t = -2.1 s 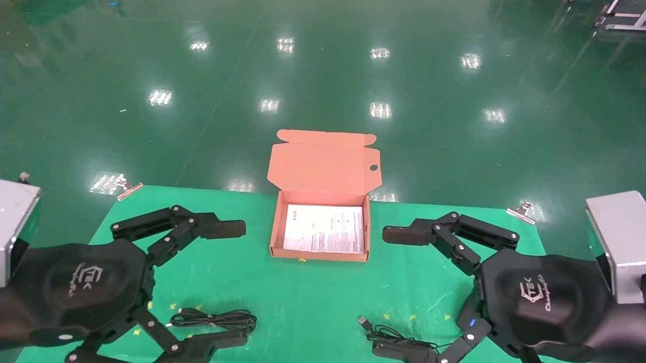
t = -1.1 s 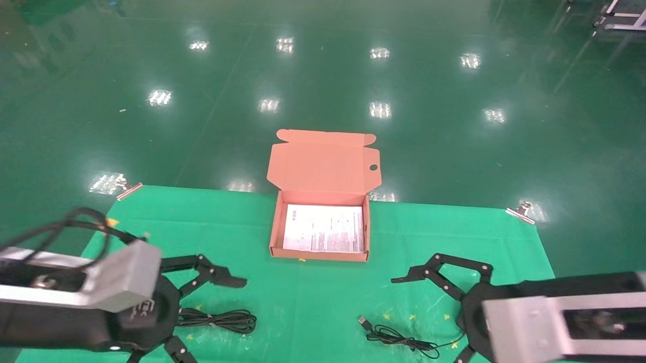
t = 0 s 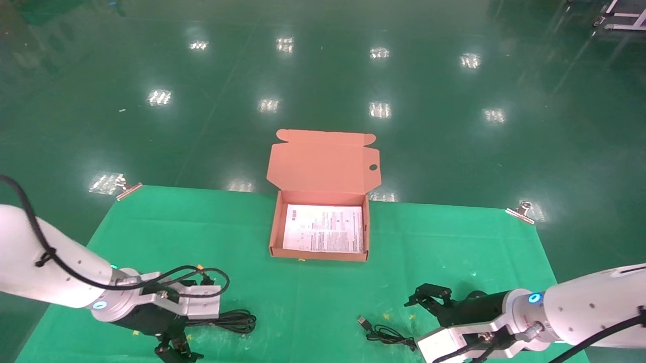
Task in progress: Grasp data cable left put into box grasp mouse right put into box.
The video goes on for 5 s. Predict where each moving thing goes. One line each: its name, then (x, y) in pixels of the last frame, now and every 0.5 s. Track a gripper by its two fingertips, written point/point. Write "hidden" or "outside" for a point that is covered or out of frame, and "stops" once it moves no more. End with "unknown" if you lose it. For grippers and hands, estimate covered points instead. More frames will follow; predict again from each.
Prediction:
coiled black data cable: (213, 321) (213, 321) (213, 321) (213, 321) (213, 321) (212, 310) (210, 298) (212, 248) (224, 162) (221, 131) (203, 142)
black wired mouse: (452, 321) (452, 321) (452, 321) (452, 321) (451, 319) (446, 314) (439, 308) (413, 235) (371, 143) (348, 125) (340, 144)
robot's left gripper: (197, 357)/(204, 313) (204, 348)/(206, 308) (204, 349)/(205, 310) (206, 349)/(205, 312) (207, 344)/(207, 317) (208, 336)/(208, 326) (204, 312)/(204, 307) (204, 255)/(204, 250) (219, 167)/(219, 162) (224, 128)/(224, 123) (199, 147)/(198, 142)
robot's right gripper: (432, 356)/(411, 313) (427, 356)/(408, 315) (424, 360)/(407, 319) (424, 358)/(408, 319) (419, 353)/(408, 325) (414, 345)/(410, 333) (414, 327)/(413, 324) (423, 222)/(423, 219) (368, 93)/(369, 90) (329, 71)/(329, 68) (327, 101)/(327, 99)

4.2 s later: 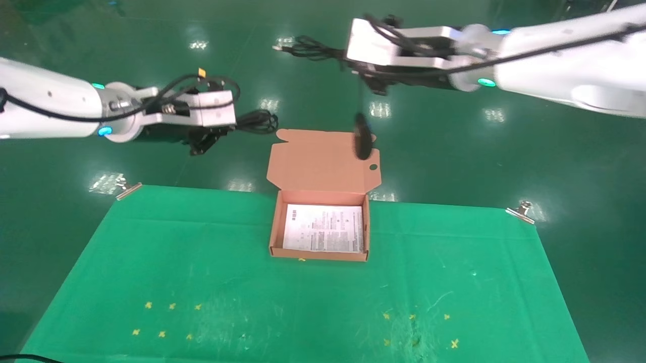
coiled black data cable: (231, 124) (214, 135) (198, 145) (189, 149) (181, 154) (178, 157) (213, 168) (265, 178) (307, 191) (322, 206) (319, 219)
black wired mouse: (353, 113) (345, 133) (336, 154) (327, 180) (318, 207) (312, 223) (320, 228) (325, 231) stops
robot's left gripper: (223, 142)/(223, 136) (219, 131)/(218, 126) (182, 158)/(181, 153) (167, 165)/(166, 160) (166, 165)/(166, 160) (167, 166)/(166, 161) (195, 175)/(195, 171) (270, 189)/(270, 184) (300, 199)/(300, 194) (312, 206)/(312, 201) (308, 198)/(308, 187)
robot's right gripper: (346, 73)/(347, 70) (328, 78)/(328, 75) (322, 119)/(322, 117) (304, 156)/(304, 153) (307, 192)/(308, 190) (321, 202)/(322, 200) (330, 195)/(332, 190) (388, 175)/(394, 157) (420, 182)/(433, 149) (421, 186)/(436, 147) (425, 176)/(441, 137)

